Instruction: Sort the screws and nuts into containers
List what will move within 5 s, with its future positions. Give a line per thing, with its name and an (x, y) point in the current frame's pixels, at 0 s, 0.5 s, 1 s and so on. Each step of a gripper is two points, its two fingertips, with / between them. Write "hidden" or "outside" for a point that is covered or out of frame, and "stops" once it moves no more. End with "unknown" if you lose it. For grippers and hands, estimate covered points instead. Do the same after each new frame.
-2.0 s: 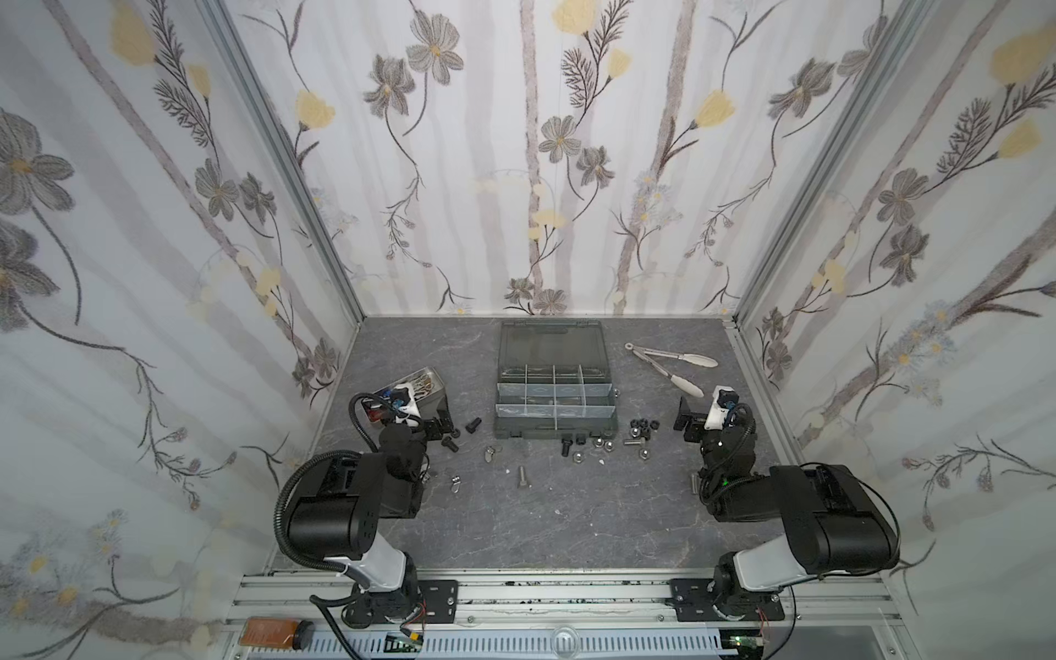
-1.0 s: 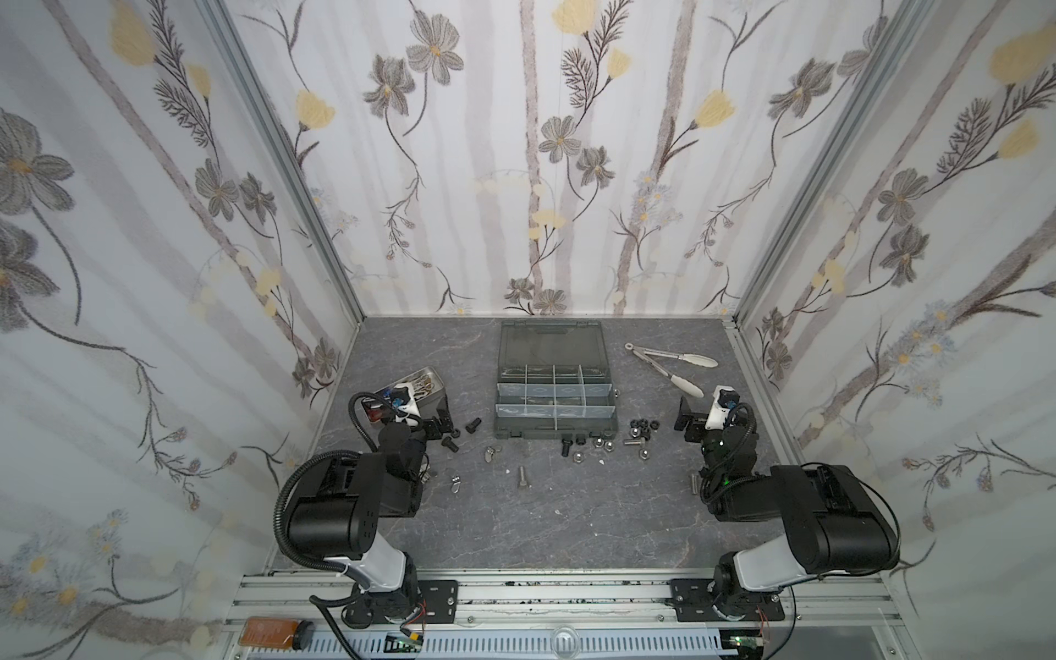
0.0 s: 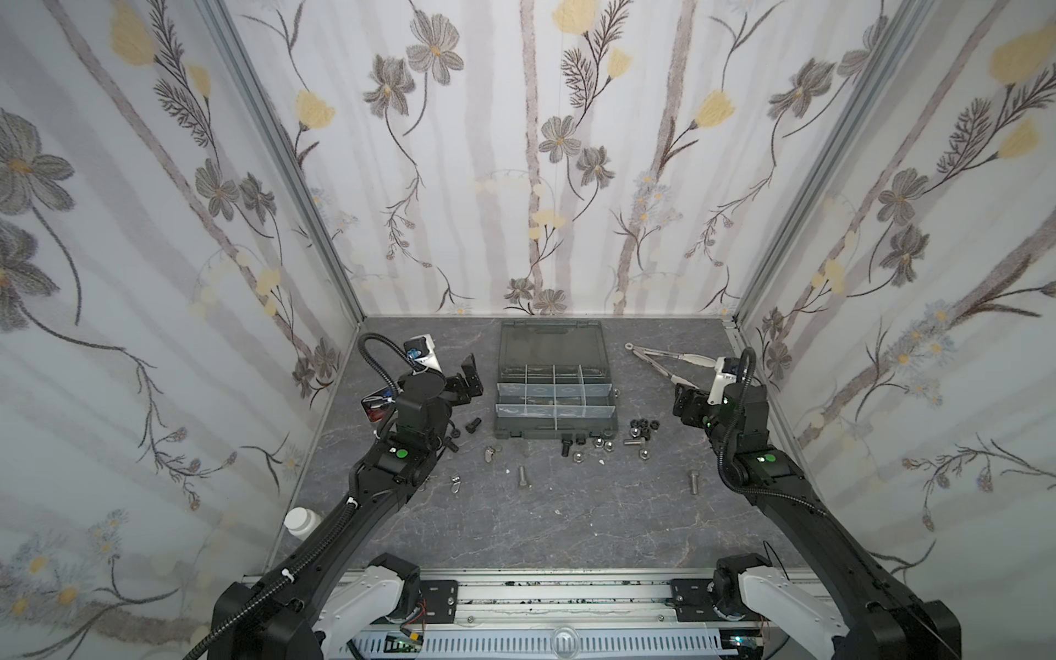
left gripper: (472, 355)/(482, 389) (484, 371)/(494, 402) (494, 369)/(502, 399) (495, 368)/(503, 398) (495, 369)/(503, 399) (495, 372)/(502, 401) (495, 374)/(502, 404) (501, 381)/(505, 410) (505, 384)/(508, 413) (500, 386)/(504, 415) (493, 391)/(497, 422)
right gripper: (673, 414)/(676, 386) (640, 411)/(642, 387) (623, 398)/(628, 377) stops

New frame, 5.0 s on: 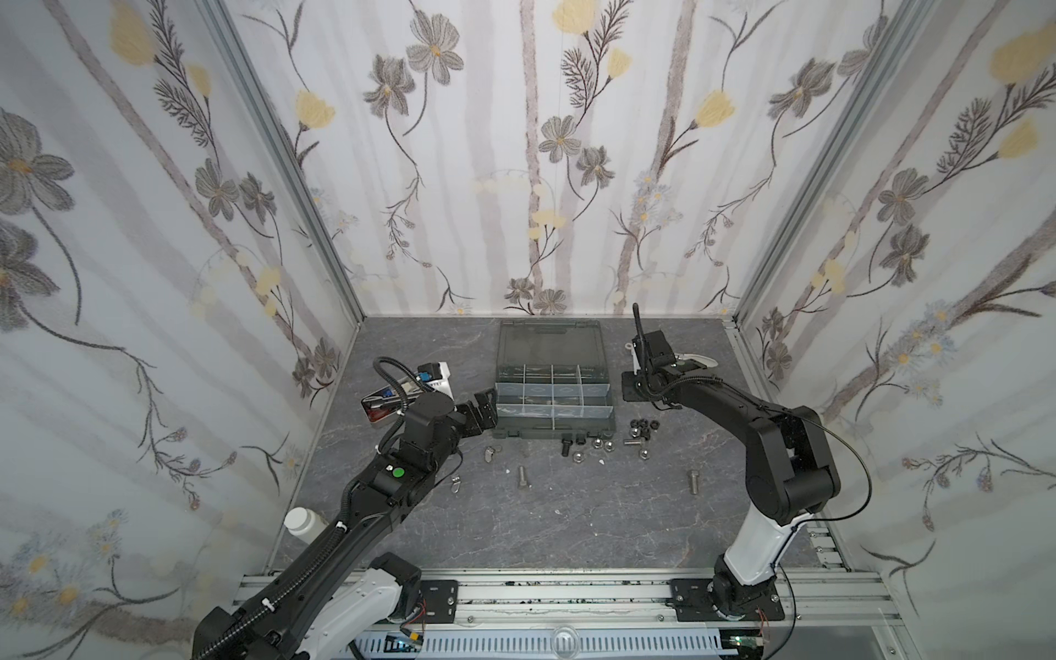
left gripper: (493, 391)/(497, 422) (485, 406)/(488, 439) (483, 421)/(488, 450) (495, 423)/(497, 453) (507, 425)/(506, 456) (542, 431)/(536, 462) (584, 442)/(574, 470) (602, 449)/(591, 474) (599, 450)/(589, 473) (593, 450)/(584, 471) (588, 451)/(579, 467)
right gripper: (622, 398)/(624, 375) (601, 403)/(599, 381) (589, 404)/(587, 384) (595, 402)/(592, 380) (600, 400)/(597, 376) (623, 404)/(618, 379) (651, 416)/(645, 389) (663, 426)/(658, 398) stops

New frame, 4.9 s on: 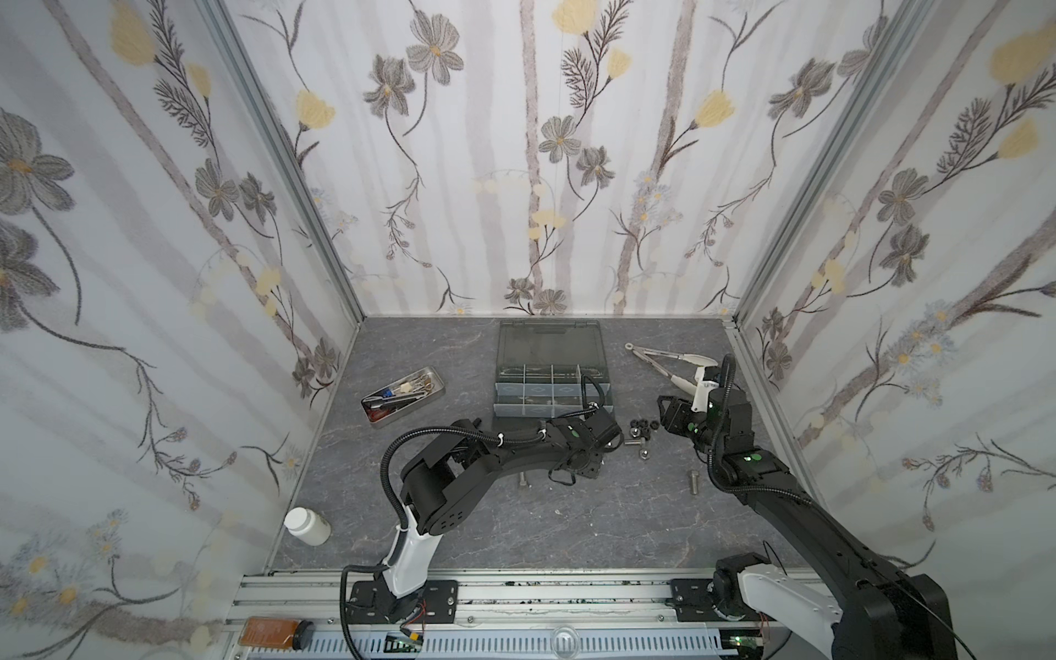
left gripper: (589, 450)/(579, 469) (584, 452)/(578, 462) (582, 452)/(576, 460) (593, 435)/(586, 443) (600, 413)/(594, 421) (603, 395)/(596, 405) (600, 390)/(592, 402) (597, 384)/(587, 399) (574, 394)/(569, 421) (564, 401)/(559, 431) (563, 399)/(558, 430)
right gripper: (663, 426)/(658, 398) (663, 424)/(658, 396) (663, 424)/(658, 396) (657, 427)/(655, 401) (648, 433)/(646, 411) (637, 443)/(633, 424) (632, 454)/(628, 432) (627, 465)/(622, 441) (619, 465)/(614, 441) (614, 460)/(610, 436) (607, 453)/(605, 433)

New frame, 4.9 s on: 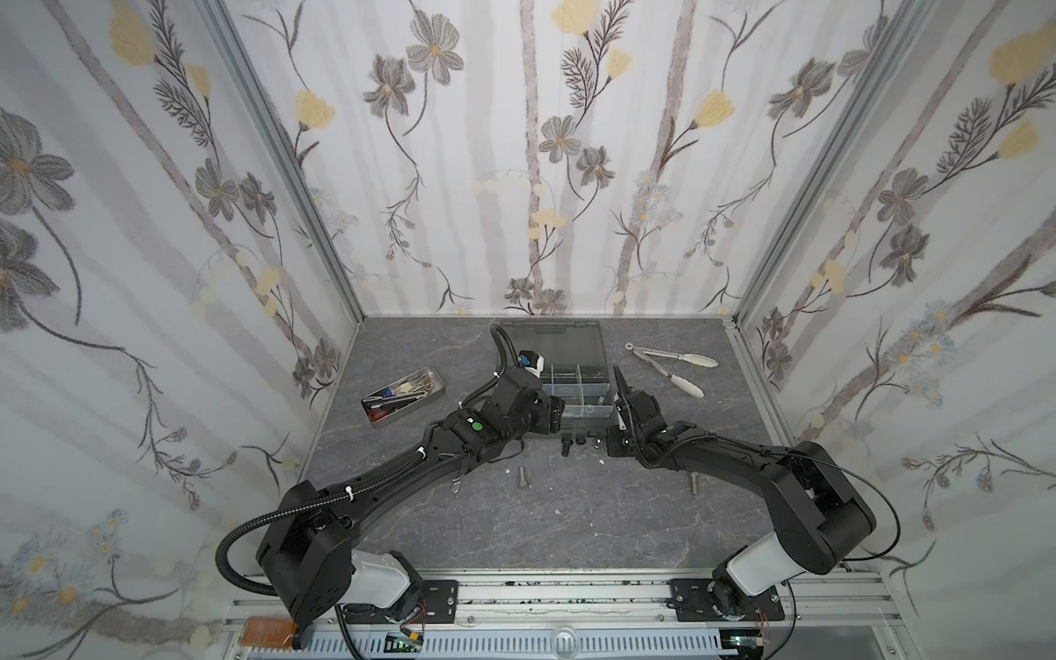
left gripper: (563, 399)/(558, 431) (563, 398)/(558, 429) (563, 398)/(558, 429) (561, 403)/(556, 434) (558, 416)/(553, 447) (553, 434)/(548, 465) (554, 439)/(548, 470) (553, 442)/(546, 474) (558, 442)/(551, 474) (592, 441)/(581, 471) (626, 439)/(612, 469)
right gripper: (607, 454)/(606, 432) (604, 452)/(602, 434) (602, 450)/(602, 439) (606, 450)/(606, 439) (612, 439)/(612, 426) (602, 414)/(602, 401) (597, 401)/(597, 389) (594, 396)/(594, 383) (602, 393)/(601, 371) (628, 407)/(626, 383) (655, 422)/(651, 395)

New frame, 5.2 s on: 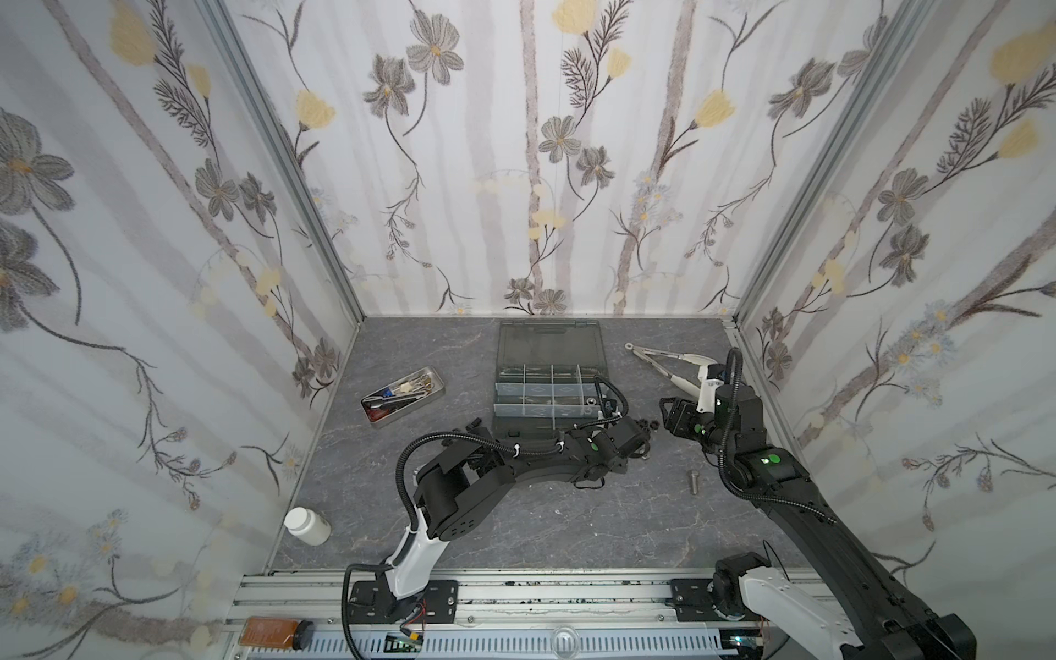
left gripper: (640, 439)/(624, 469) (634, 437)/(617, 467) (630, 436)/(617, 462) (630, 436)/(617, 461) (633, 437)/(620, 462) (630, 434)/(619, 457) (622, 432)/(612, 453) (614, 443)/(602, 465) (614, 450)/(602, 471) stops
right gripper: (665, 427)/(662, 399) (665, 431)/(660, 403) (665, 434)/(660, 406) (665, 434)/(660, 406) (664, 435)/(659, 410) (661, 443)/(655, 420) (658, 453)/(652, 433) stops

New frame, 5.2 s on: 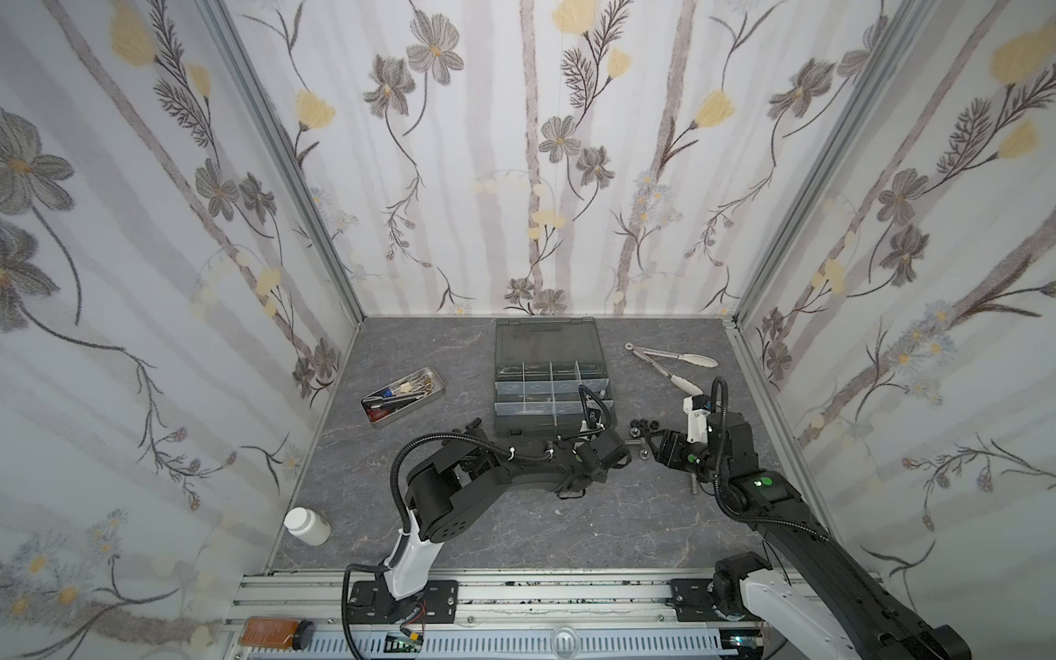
left gripper: (615, 459)/(604, 480) (617, 449)/(606, 471) (618, 445)/(606, 466) (613, 444)/(603, 465) (609, 442)/(599, 462) (605, 440)/(596, 457) (604, 439)/(596, 451) (607, 432)/(599, 442) (613, 421)/(604, 431) (612, 406)/(603, 416) (609, 389)/(601, 401)

